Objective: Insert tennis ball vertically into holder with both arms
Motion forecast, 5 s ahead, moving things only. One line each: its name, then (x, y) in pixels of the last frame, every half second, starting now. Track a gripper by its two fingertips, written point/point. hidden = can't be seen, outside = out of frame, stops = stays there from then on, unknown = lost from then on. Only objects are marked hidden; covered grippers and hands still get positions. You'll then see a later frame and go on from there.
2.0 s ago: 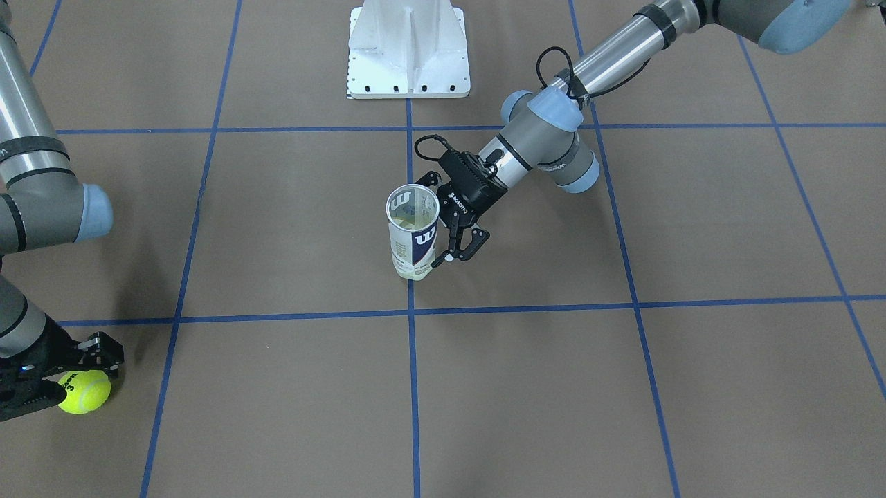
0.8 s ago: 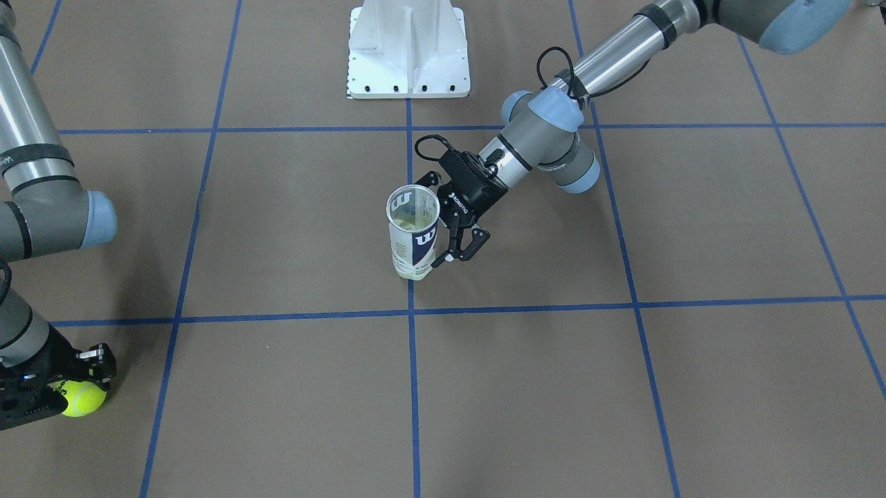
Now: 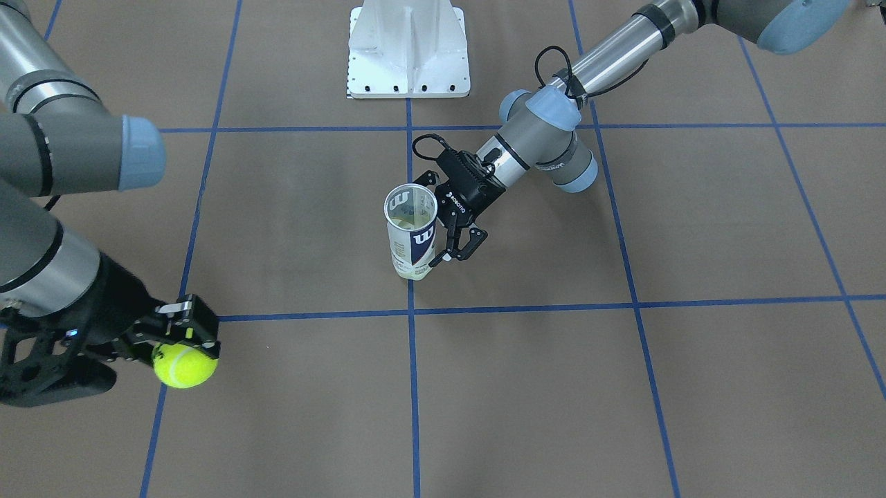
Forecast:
yellow tennis ball: (186, 361) (298, 295) (406, 231) (416, 202) (413, 196) (413, 214) (413, 235) (418, 238) (414, 235) stops
robot's right gripper: (213, 355)/(164, 365) (364, 268)/(317, 277) (430, 229)/(385, 239) (442, 199)/(398, 208) (439, 191)/(396, 199) (441, 189)/(381, 199) (441, 179)/(380, 187) (430, 175)/(369, 183) (420, 183)/(359, 189) (412, 188)/(351, 193) (406, 191)/(345, 197)

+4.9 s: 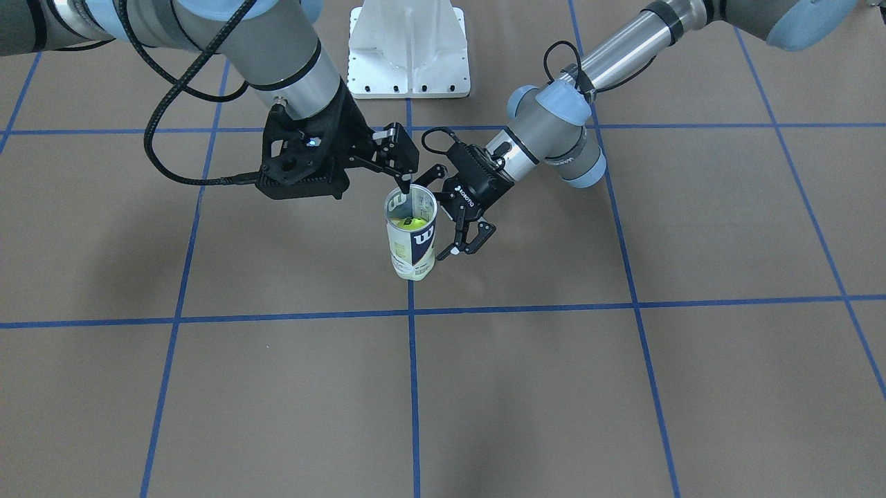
robot's left gripper: (437, 257)/(407, 218) (464, 237)/(436, 198) (498, 222)/(466, 184) (598, 251)/(548, 220) (705, 247)/(645, 226) (830, 223)/(766, 215) outside/(837, 189) outside/(855, 173) outside/(878, 167) outside outside
robot's right gripper: (406, 191)/(345, 197) (395, 196)/(333, 200) (304, 228)/(243, 230) (170, 257)/(102, 261) (28, 264)/outside outside outside outside outside outside outside

